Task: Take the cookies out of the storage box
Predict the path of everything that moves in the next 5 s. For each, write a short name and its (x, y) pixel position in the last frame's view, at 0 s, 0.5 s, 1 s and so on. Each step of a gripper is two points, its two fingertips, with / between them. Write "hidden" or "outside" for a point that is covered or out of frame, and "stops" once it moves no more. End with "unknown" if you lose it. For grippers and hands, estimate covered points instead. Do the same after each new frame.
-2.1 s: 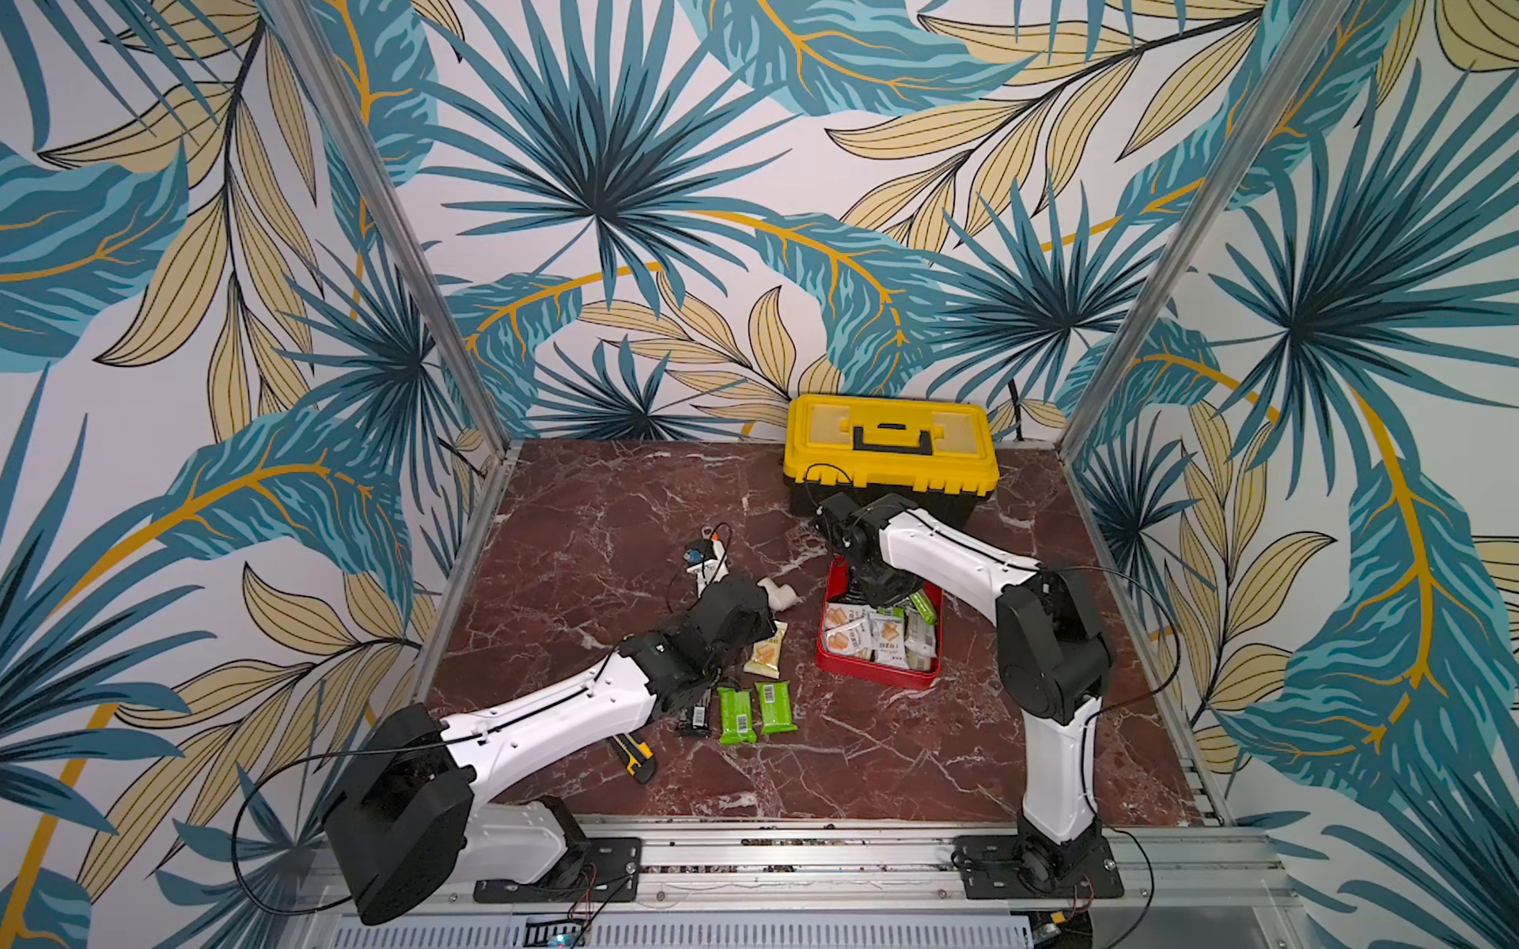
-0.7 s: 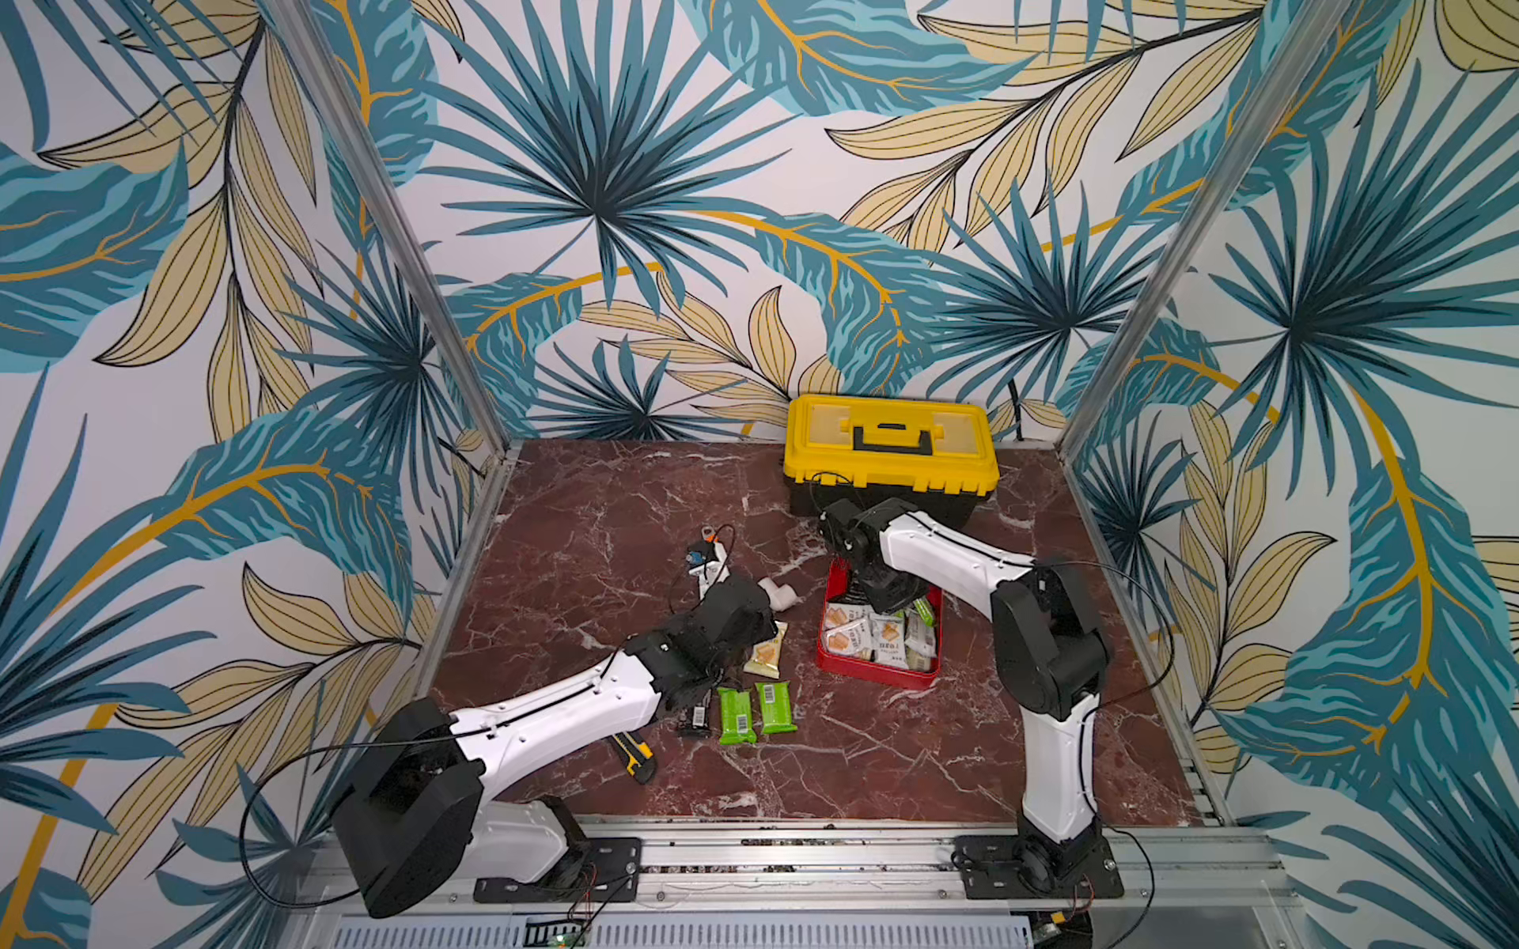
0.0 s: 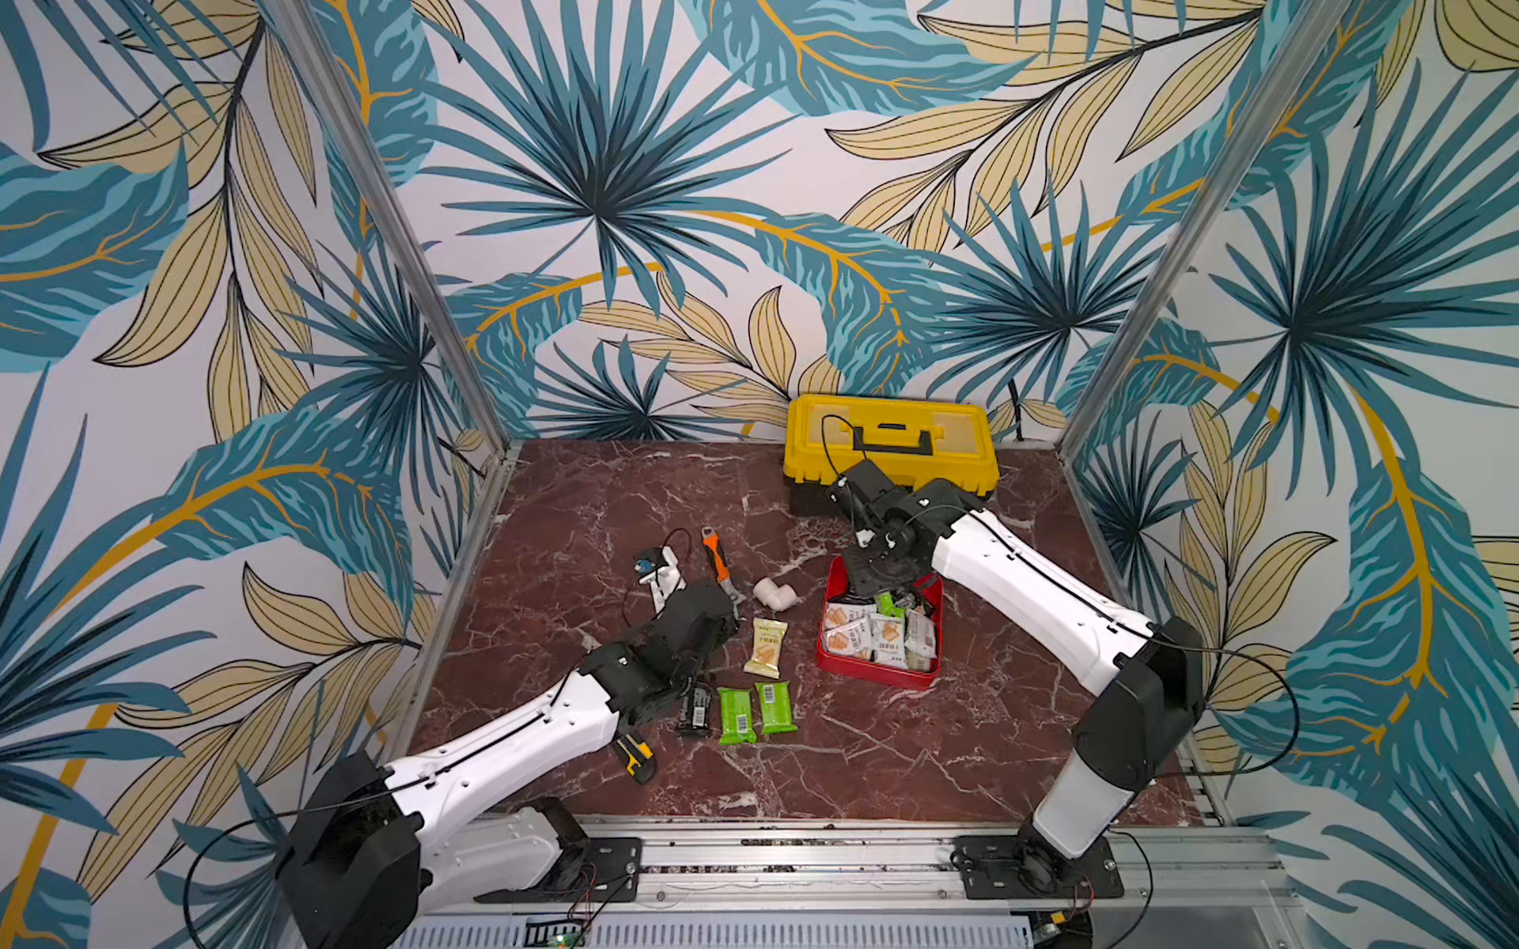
green cookie packet: (890, 603) (766, 629) (721, 643) (720, 654) stops
left gripper: (724, 607)/(738, 631) (675, 641)/(693, 661) (664, 652)/(683, 671) (675, 647)/(694, 668) (708, 623)/(726, 646) (817, 623)/(809, 653) (866, 632)/(839, 660) (866, 638)/(838, 660) stops
right gripper: (881, 595)/(895, 593) (761, 616)/(773, 616) (717, 627)/(730, 627) (716, 627)/(738, 629) (790, 598)/(813, 606) (898, 592)/(908, 616) (955, 599)/(960, 630) stops

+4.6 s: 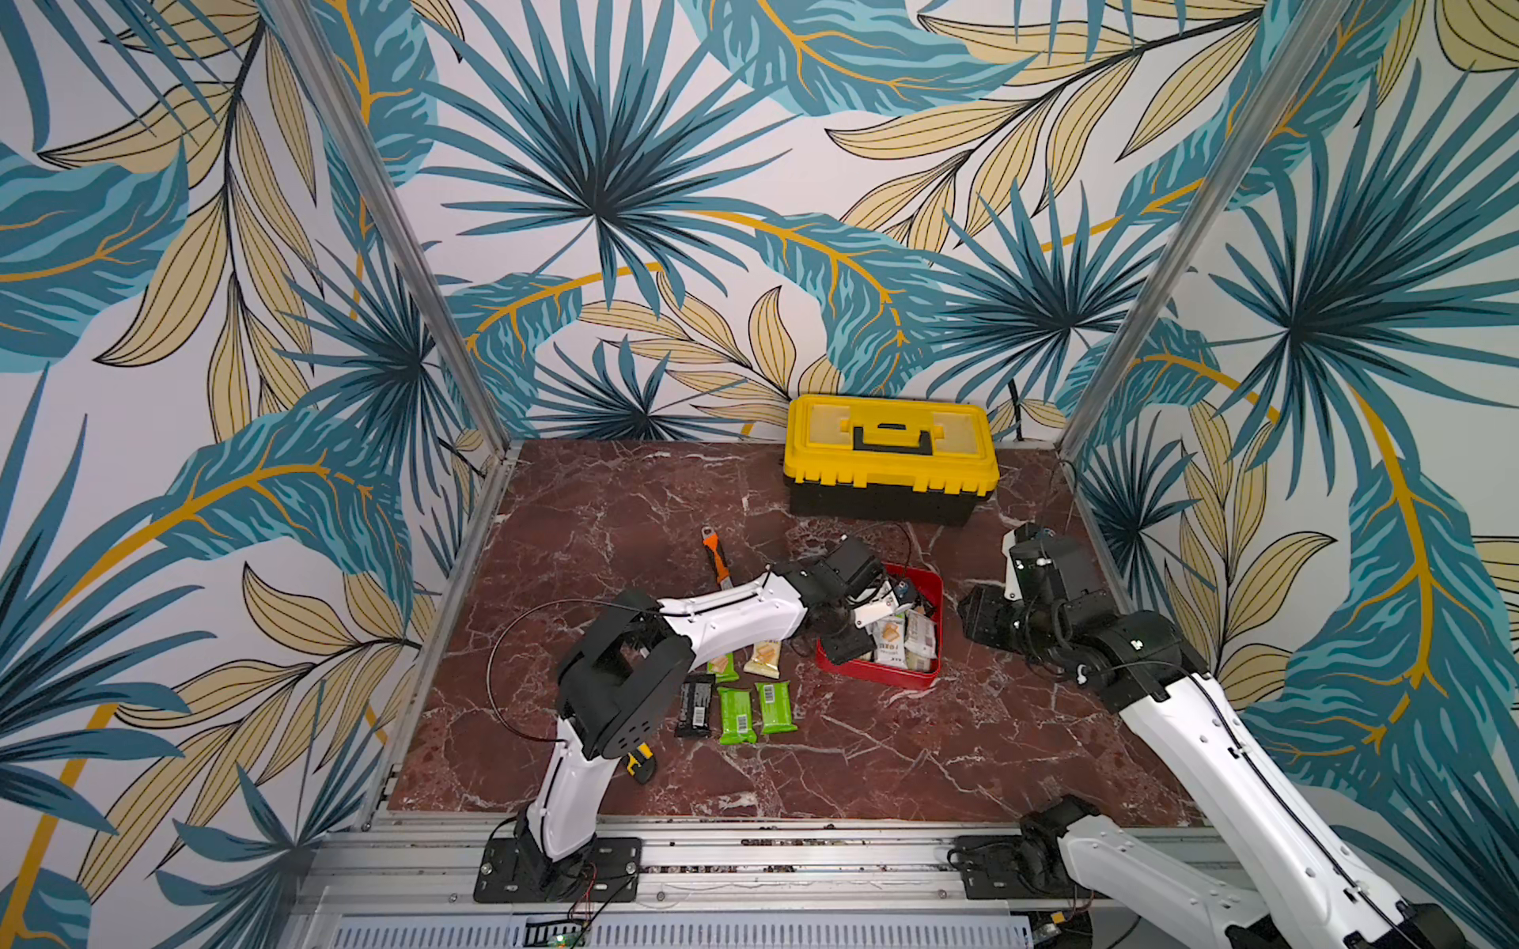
white cookie packet: hidden hidden (838, 641) (738, 605) (676, 643) stops
left gripper: (864, 645)/(843, 660) (860, 647)/(844, 658) (852, 636)/(838, 645) (752, 595)/(741, 600) (681, 633)/(667, 636) (689, 635)/(670, 637) (695, 614)/(680, 627) (696, 571)/(696, 610) stops
right gripper: (961, 600)/(966, 631) (963, 600)/(968, 631) (961, 600)/(966, 631) (959, 600)/(964, 631) (954, 605)/(959, 636) (950, 605)/(955, 636) (934, 607)/(939, 637) (879, 621)/(897, 639) (874, 638)/(897, 642) (877, 635)/(894, 638) (862, 643)/(877, 646)

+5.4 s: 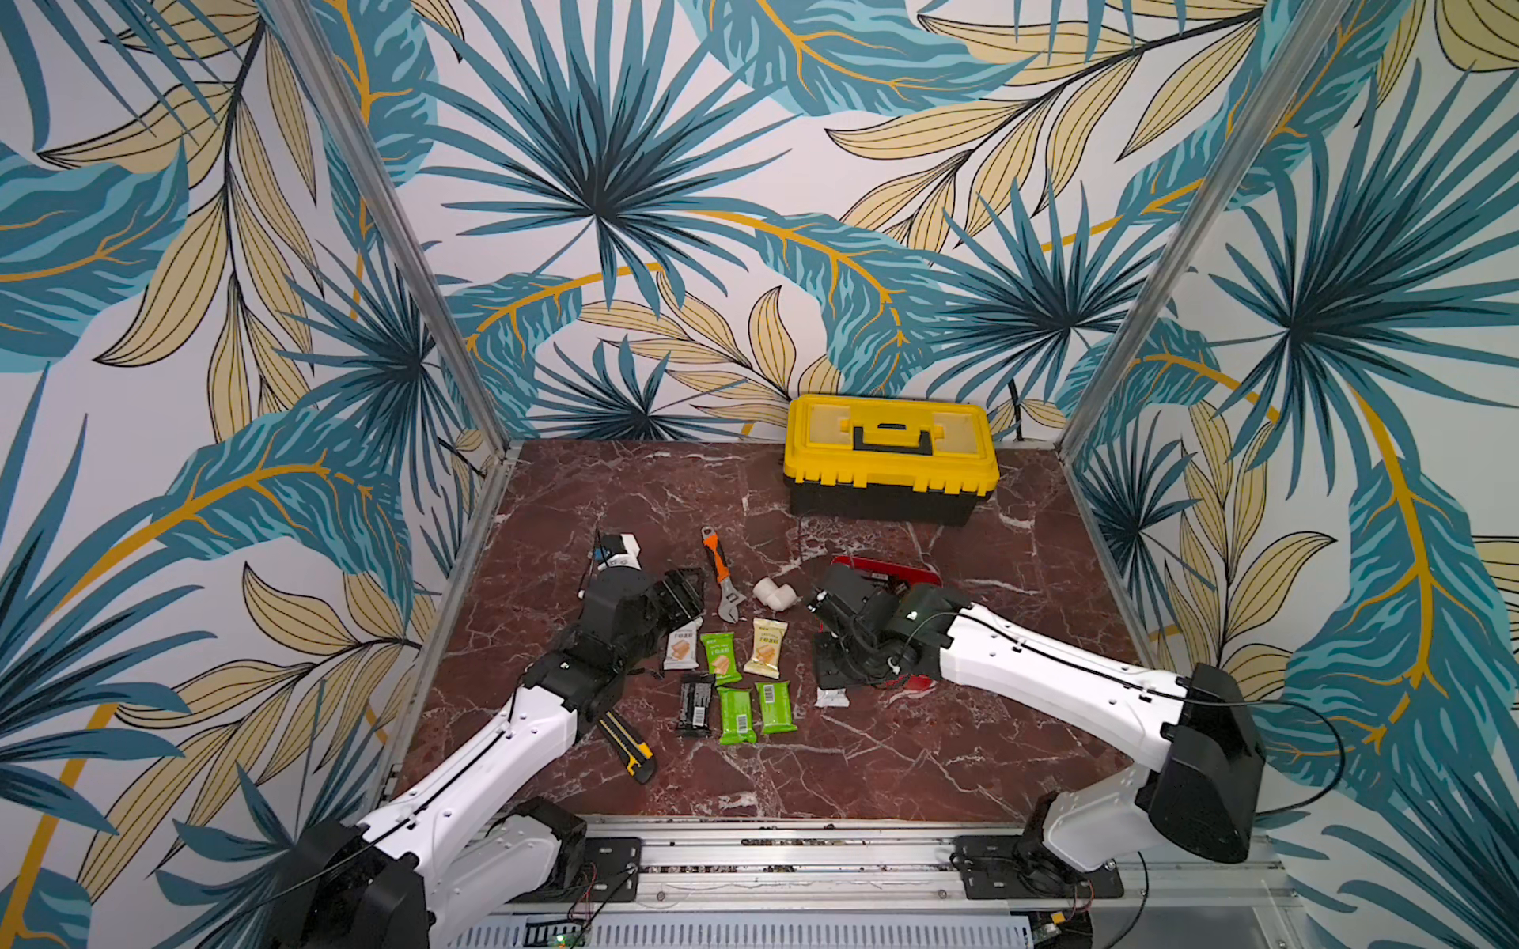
green cookie packet: hidden hidden hidden (888, 636) (888, 636) (888, 636) (888, 637) (888, 639) (891, 641) (900, 642) (872, 697)
left gripper: (698, 574)/(698, 612) (692, 580)/(694, 620) (694, 583)/(697, 622) (755, 584)/(757, 619) (781, 600)/(782, 634) (807, 616)/(807, 648) (823, 628)/(821, 654) (827, 632)/(825, 652) (832, 633)/(828, 652) (824, 618)/(823, 649) (780, 608)/(786, 641)
right gripper: (824, 683)/(838, 683) (810, 703)/(826, 703) (796, 696)/(824, 698) (854, 641)/(883, 648) (863, 638)/(891, 645) (872, 635)/(898, 642) (876, 635)/(901, 642) (878, 637)/(898, 643) (884, 635)/(901, 640) (895, 635)/(910, 640) (864, 691)/(880, 693)

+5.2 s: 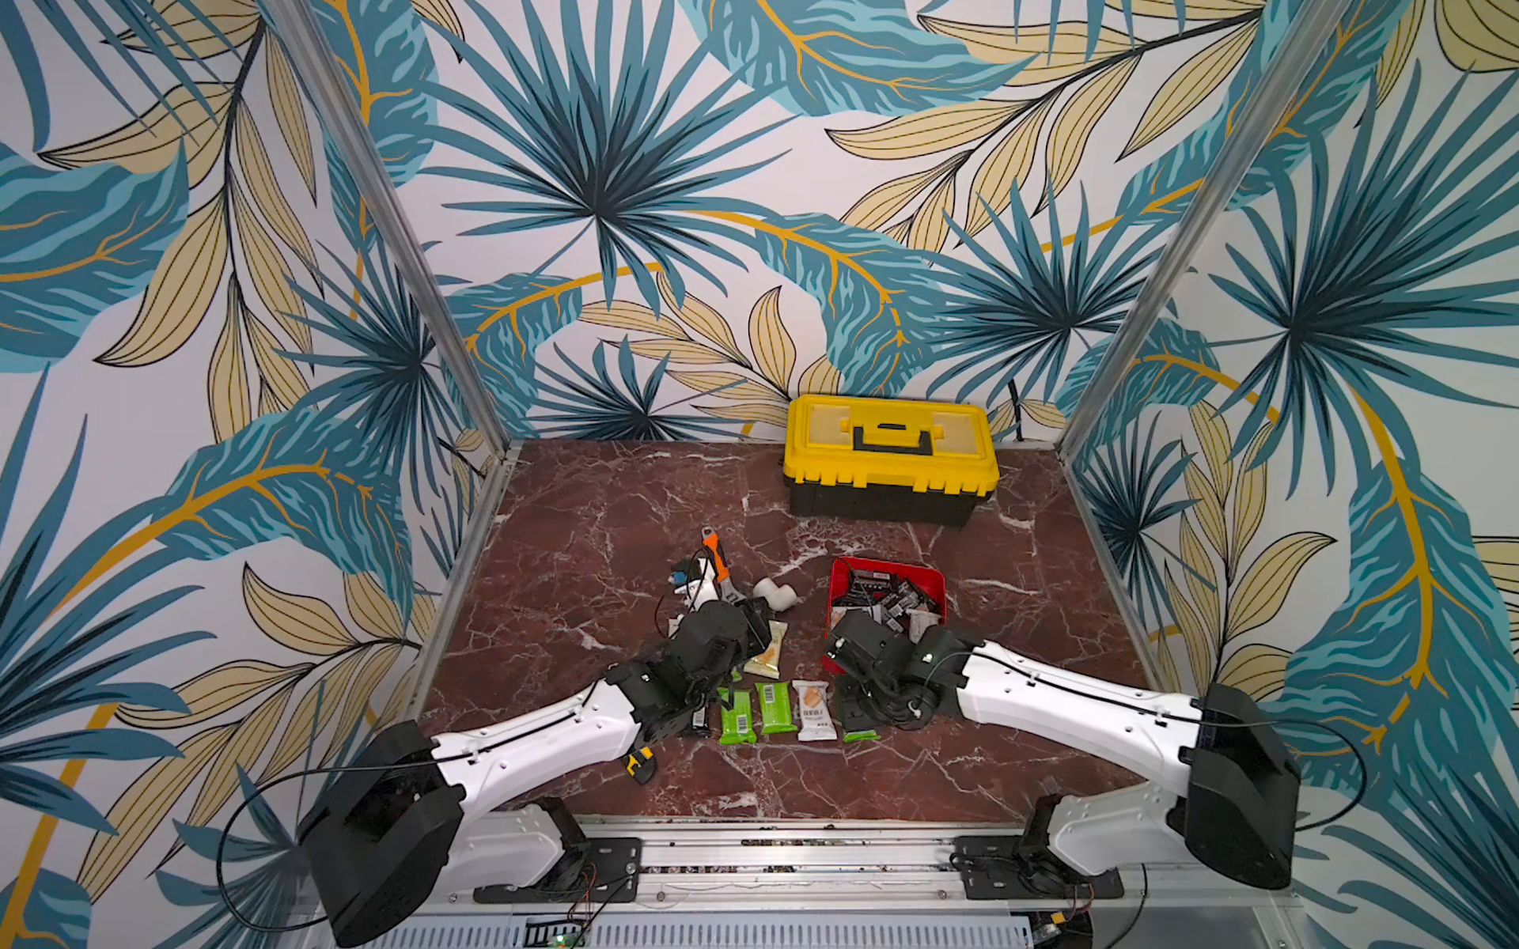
left gripper: (759, 605)/(769, 638) (750, 610)/(759, 645) (750, 610)/(759, 645) (818, 616)/(804, 647) (860, 620)/(831, 646) (862, 621)/(832, 642) (865, 623)/(833, 638) (866, 624)/(834, 635) (865, 625)/(838, 634) stops
right gripper: (847, 719)/(864, 719) (843, 726)/(859, 726) (833, 719)/(864, 721) (892, 663)/(910, 680) (930, 630)/(940, 656) (936, 634)/(945, 660) stops

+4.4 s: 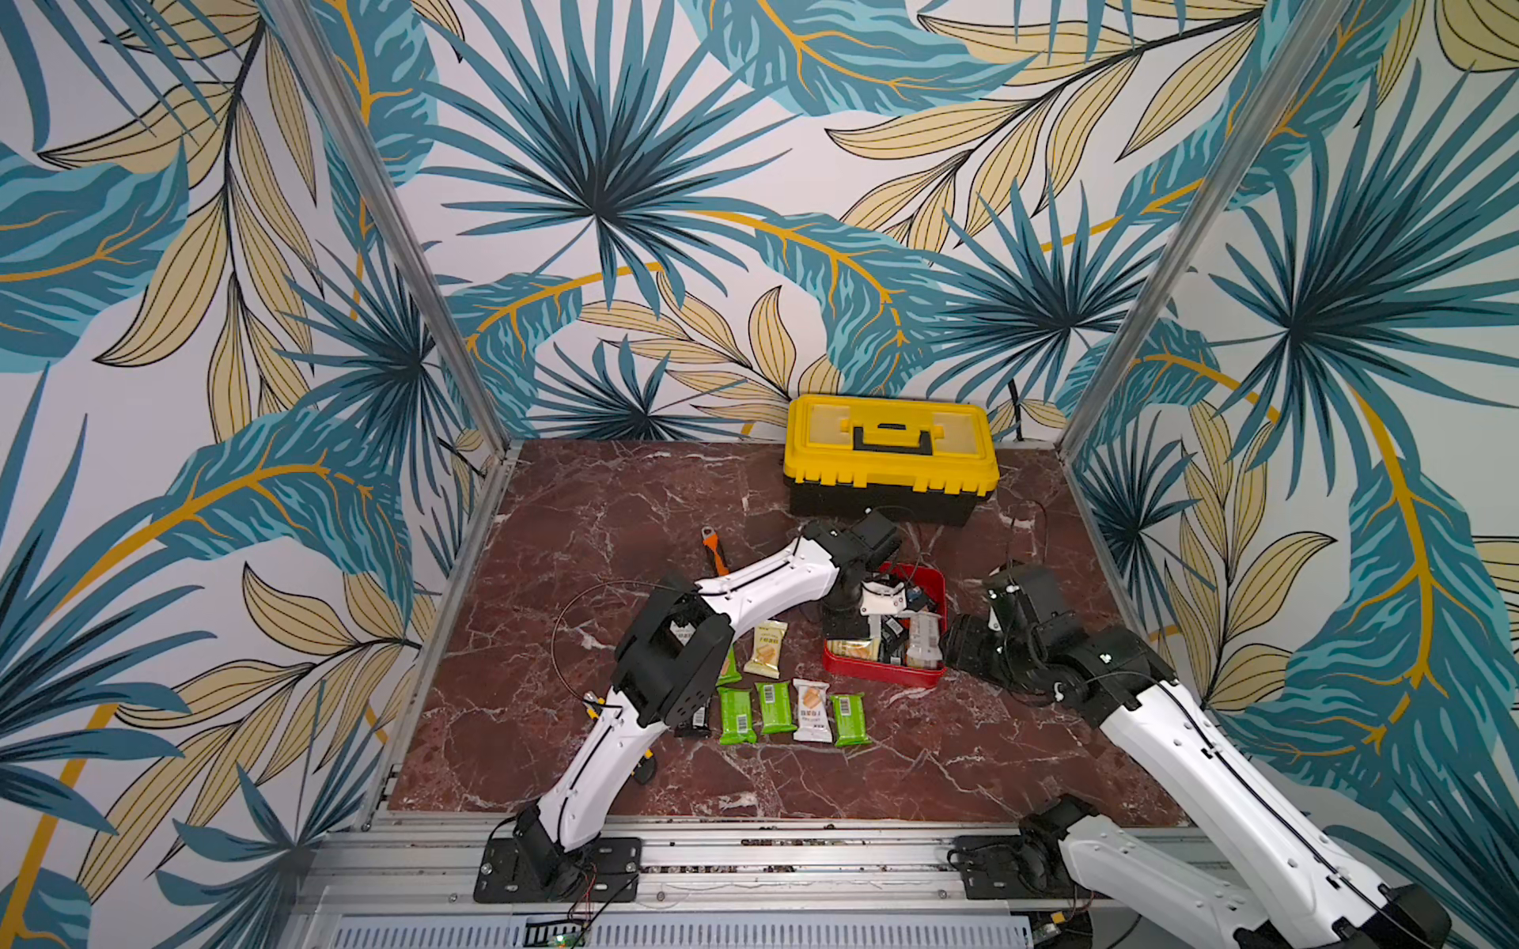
white cookie packet: (857, 624) (851, 621) (824, 618) (775, 632) (771, 663) (786, 663) (796, 658) stops
left gripper: (862, 629)/(845, 636) (859, 620)/(844, 627) (835, 612)/(821, 619) (789, 622)/(775, 628) (786, 651)/(771, 656) (800, 652)/(783, 659) (809, 638)/(787, 651) (821, 593)/(816, 631) (787, 590)/(787, 631) (763, 588)/(766, 631) (760, 587)/(762, 631)
right gripper: (945, 641)/(954, 667) (945, 641)/(954, 667) (945, 641)/(954, 667) (945, 641)/(954, 667) (945, 641)/(954, 667) (945, 641)/(955, 667) (941, 637)/(950, 664) (904, 622)/(919, 645) (877, 619)/(899, 637) (860, 617)/(885, 630) (864, 618)/(882, 628)

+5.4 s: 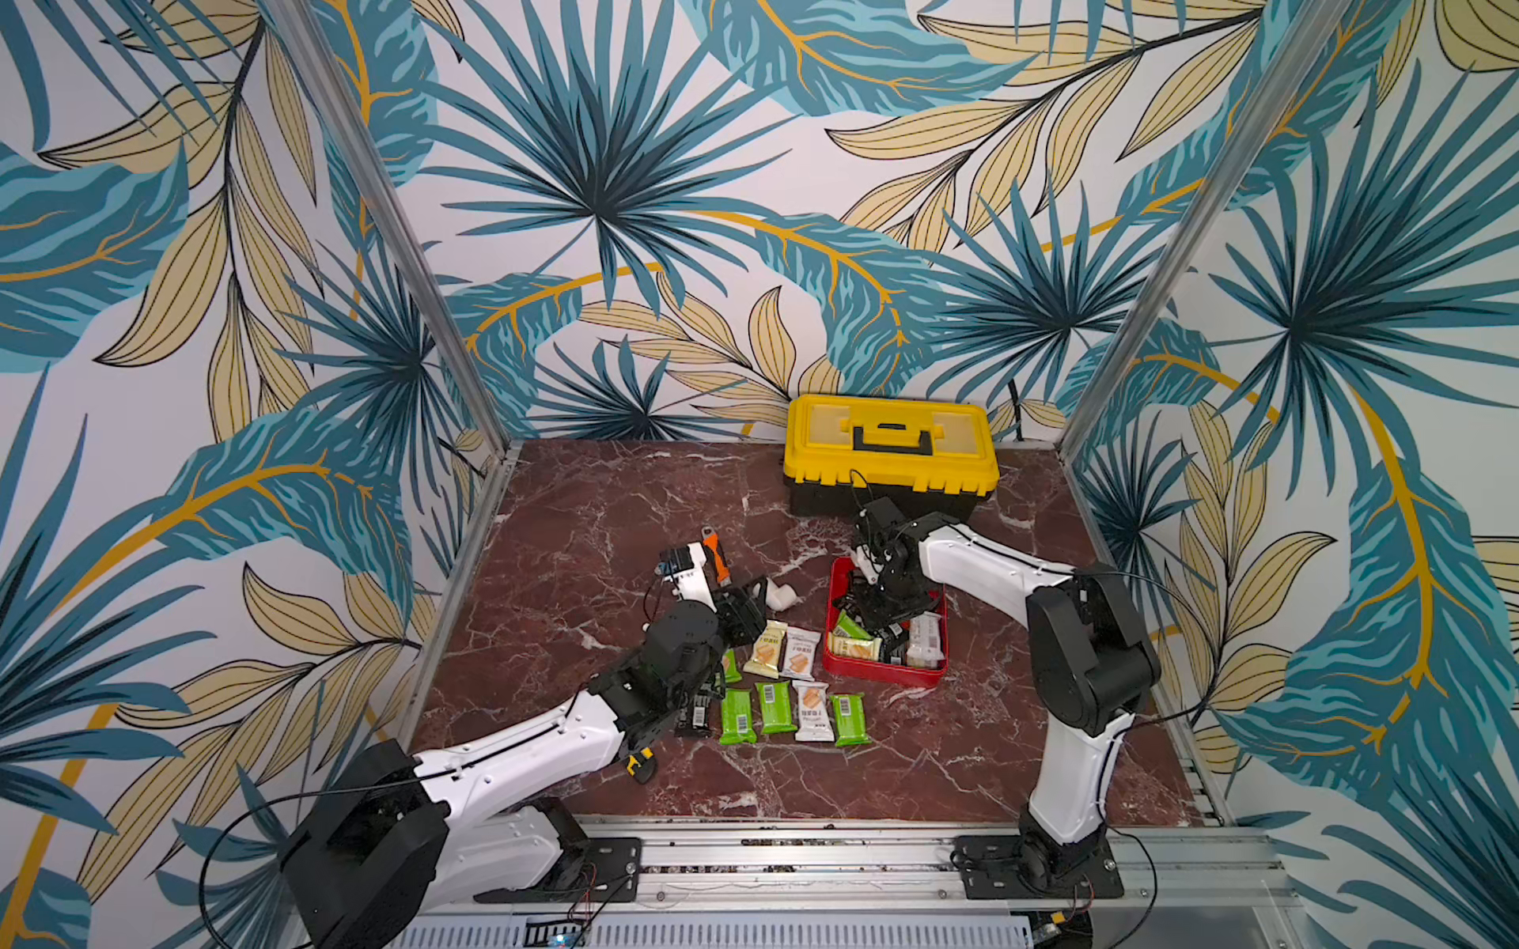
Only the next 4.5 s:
black cookie packet: (878, 624) (886, 622) (900, 636) (896, 700) (886, 721) stops
right gripper: (866, 619)/(881, 626) (874, 614)/(888, 619) (889, 626)/(903, 629) (886, 692)/(901, 693) (876, 716)/(893, 716) (871, 694)/(901, 703) (858, 634)/(887, 645) stops

